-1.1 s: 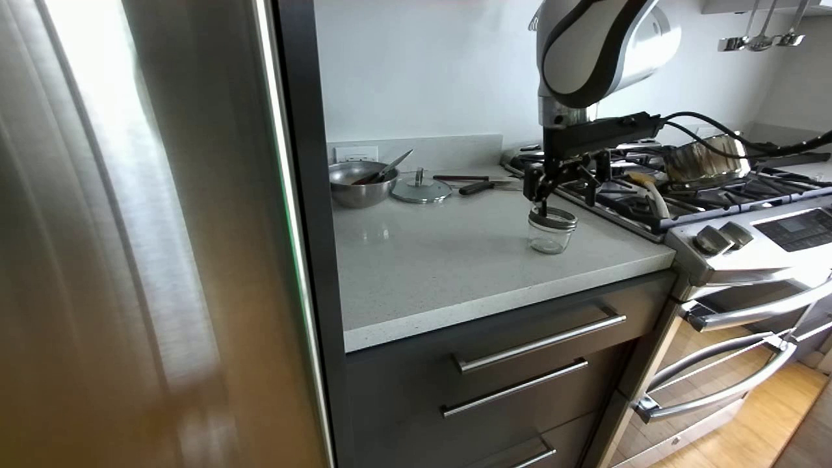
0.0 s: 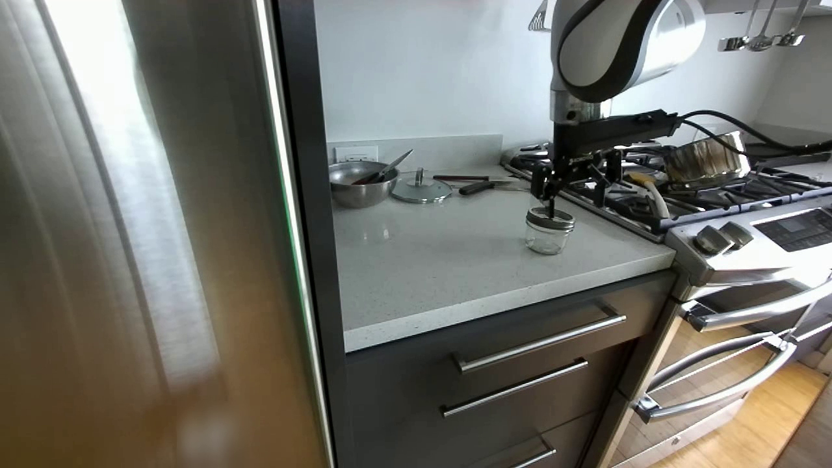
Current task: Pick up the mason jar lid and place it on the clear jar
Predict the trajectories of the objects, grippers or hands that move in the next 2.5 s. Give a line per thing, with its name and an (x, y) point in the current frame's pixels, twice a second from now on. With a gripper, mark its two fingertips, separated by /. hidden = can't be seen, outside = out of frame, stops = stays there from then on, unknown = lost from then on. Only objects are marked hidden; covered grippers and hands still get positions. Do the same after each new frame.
gripper: (595, 206)/(550, 217) (596, 207)/(551, 218) (594, 210)/(550, 221) (596, 209)/(552, 220) (597, 196)/(553, 206) (611, 171)/(563, 179)

